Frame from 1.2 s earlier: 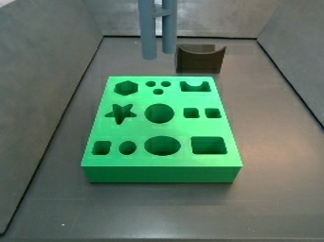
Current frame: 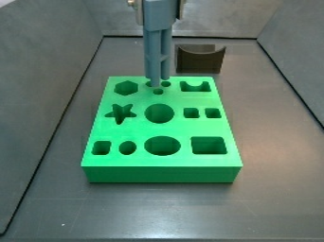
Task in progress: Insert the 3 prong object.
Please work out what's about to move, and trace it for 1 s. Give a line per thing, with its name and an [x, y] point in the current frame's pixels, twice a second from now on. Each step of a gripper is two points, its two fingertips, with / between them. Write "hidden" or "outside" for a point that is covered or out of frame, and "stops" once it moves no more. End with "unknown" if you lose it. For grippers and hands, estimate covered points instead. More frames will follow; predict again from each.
blue three-prong peg: [157, 37] [159, 44] [162, 54]
robot gripper: [140, 24]/[180, 19] [144, 33]/[179, 27] [150, 45]/[182, 37]

